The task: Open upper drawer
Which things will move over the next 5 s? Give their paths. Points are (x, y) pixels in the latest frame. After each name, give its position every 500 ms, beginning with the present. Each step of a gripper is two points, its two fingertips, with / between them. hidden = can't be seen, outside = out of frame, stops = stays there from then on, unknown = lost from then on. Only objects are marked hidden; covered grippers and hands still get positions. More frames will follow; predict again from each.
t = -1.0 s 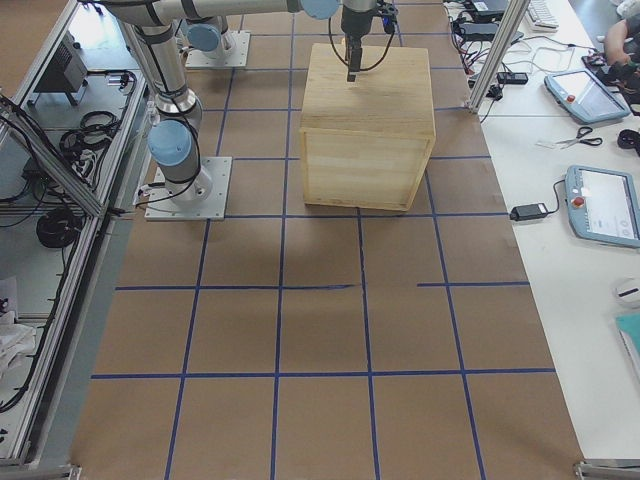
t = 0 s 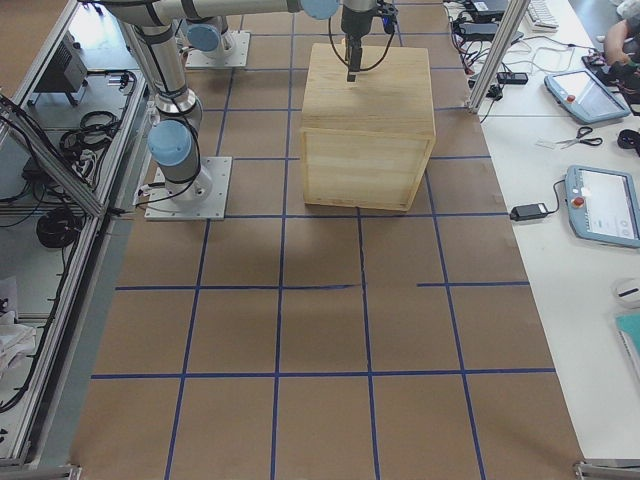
right gripper: outside outside outside (370, 34)/(370, 26) (369, 47)/(369, 39) (369, 60)/(369, 52) (368, 63)/(368, 55) (367, 65)/(367, 57) (366, 64)/(366, 60) (365, 62)/(365, 59) (365, 56)/(365, 53)

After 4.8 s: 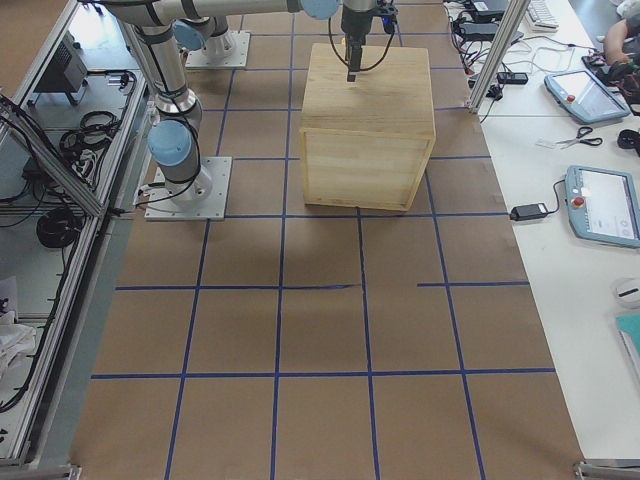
wooden upper drawer: hidden hidden (369, 60) (369, 54) (370, 48) stops
right gripper: (365, 60)/(365, 57) (366, 50)/(366, 47) (366, 41)/(366, 38) (366, 36)/(366, 33) (367, 30)/(367, 27) (367, 27)/(367, 23) (367, 25)/(367, 19) outside outside outside outside

